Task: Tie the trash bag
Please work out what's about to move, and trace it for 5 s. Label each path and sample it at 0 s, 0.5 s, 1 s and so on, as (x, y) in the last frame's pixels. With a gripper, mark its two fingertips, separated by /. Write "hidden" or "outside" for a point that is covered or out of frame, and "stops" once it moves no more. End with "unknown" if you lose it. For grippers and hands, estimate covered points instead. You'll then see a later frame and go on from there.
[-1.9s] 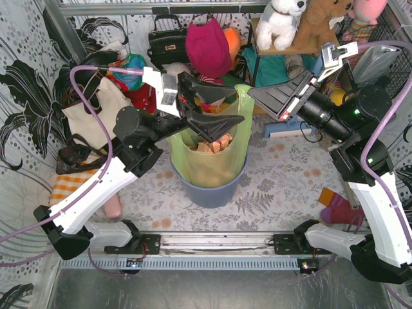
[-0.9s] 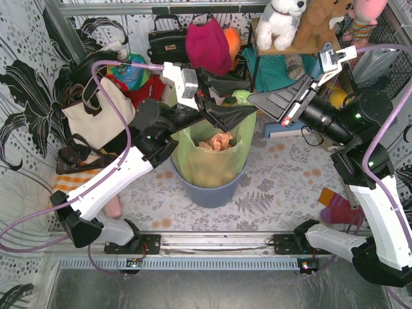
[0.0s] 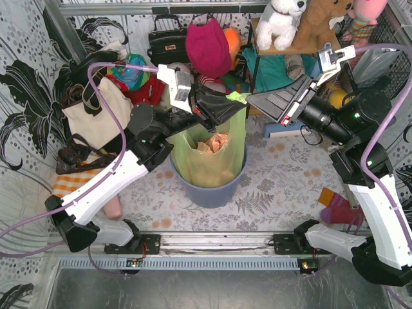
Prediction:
green plastic trash bag: (208, 144) (207, 144) (207, 144) (209, 142) (209, 142) (209, 142) (207, 144) (205, 152) (205, 154) stops
robot's left gripper: (247, 98)/(247, 98) (244, 99)/(244, 100) (244, 100)/(244, 102) (243, 95)/(247, 110) (239, 78)/(249, 102) (245, 82)/(249, 93) (243, 98)/(243, 98) (236, 130)/(236, 130) (235, 137)/(235, 137) (233, 137)/(233, 137) (230, 145)/(230, 145)
robot's right gripper: (248, 96)/(249, 95) (246, 91)/(249, 88) (241, 88)/(241, 88) (246, 82)/(246, 82) (247, 82)/(247, 82) (246, 81)/(246, 81) (245, 81)/(247, 78) (225, 76)/(228, 73) (182, 82)/(185, 71) (169, 98)/(170, 89) (164, 104)/(164, 97)

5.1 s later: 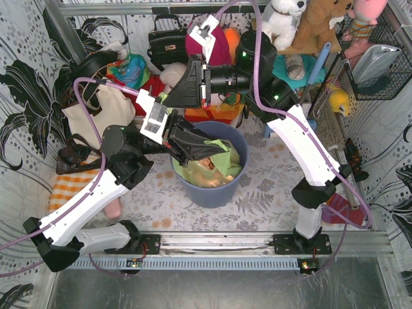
green plastic trash bag: (205, 156) (202, 149) (203, 147) (204, 146) (205, 146) stops
robot's left gripper: (229, 147)/(229, 147) (230, 146)/(230, 146) (232, 134)/(232, 134) (220, 125)/(220, 125) (208, 117)/(208, 117) (198, 108)/(198, 108) (198, 105)/(198, 105) (202, 104)/(202, 104) (204, 106)/(204, 106) (206, 110)/(206, 110) (210, 114)/(210, 114)
robot's right gripper: (163, 101)/(163, 101) (159, 91)/(159, 91) (172, 83)/(172, 83) (203, 98)/(203, 98) (209, 99)/(209, 99) (211, 110)/(211, 110) (209, 127)/(209, 127) (200, 144)/(200, 144) (191, 150)/(191, 150) (196, 142)/(196, 142) (201, 136)/(201, 136)

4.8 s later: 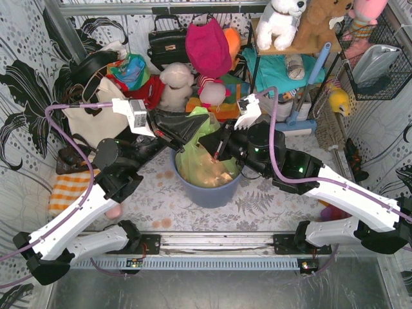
robot's left gripper: (207, 113)/(207, 113) (211, 115)/(211, 115) (211, 115)/(211, 115) (185, 105)/(196, 120) (176, 121)/(189, 127) (195, 134)/(201, 137) (206, 147)/(206, 147) (204, 156)/(209, 161) (167, 125)/(182, 130) (185, 125)/(203, 137) (199, 128)/(199, 129)

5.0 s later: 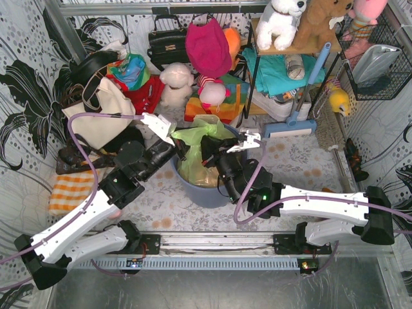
robot's left gripper: (200, 129)/(200, 129) (195, 141)/(195, 141) (188, 136)/(195, 141) (188, 122)/(204, 134) (198, 126)/(198, 126) (195, 136)/(195, 136) (197, 144)/(197, 144) (204, 161)/(204, 161) (204, 165)/(205, 167) (175, 146)/(184, 155) (171, 133)/(184, 145)
robot's right gripper: (202, 134)/(202, 134) (202, 134)/(202, 134) (205, 133)/(205, 133) (208, 132)/(208, 132) (206, 135)/(206, 135) (205, 136)/(205, 136) (199, 132)/(199, 132) (200, 129)/(200, 129) (193, 137)/(193, 137) (184, 147)/(184, 147) (185, 146)/(185, 146)

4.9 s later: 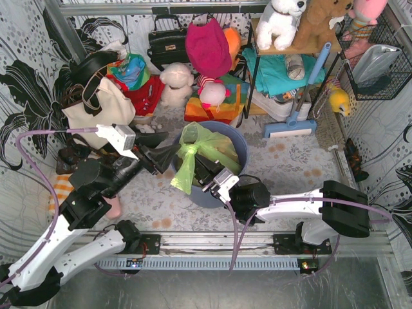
robot's left gripper: (170, 134)/(183, 145) (180, 137)/(191, 149) (193, 150)/(193, 150) (185, 150)/(186, 151) (185, 144)/(195, 156) (196, 161)/(196, 161) (194, 165)/(194, 165) (176, 156)/(187, 174) (149, 120)/(166, 127) (170, 113)/(185, 112) (179, 131)/(192, 128)
robot's right gripper: (185, 147)/(185, 147) (187, 145)/(187, 145) (185, 142)/(185, 142) (186, 139)/(186, 139) (189, 136)/(189, 136) (184, 133)/(184, 133) (184, 133)/(184, 133) (191, 131)/(191, 131) stops

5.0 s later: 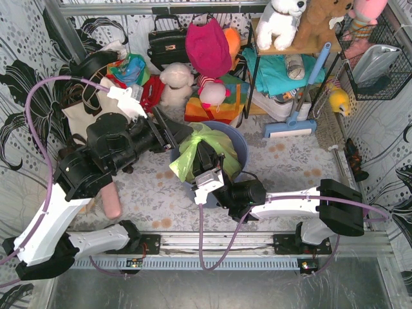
robot's left gripper: (179, 131)/(192, 129) (186, 134)/(196, 132) (191, 132)/(193, 132) (193, 129)/(193, 129) (187, 125)/(187, 125) (190, 126)/(198, 125) (192, 126)/(198, 125) (195, 125)/(195, 125) (194, 117)/(194, 117) (187, 117)/(199, 119) (186, 127)/(201, 126)

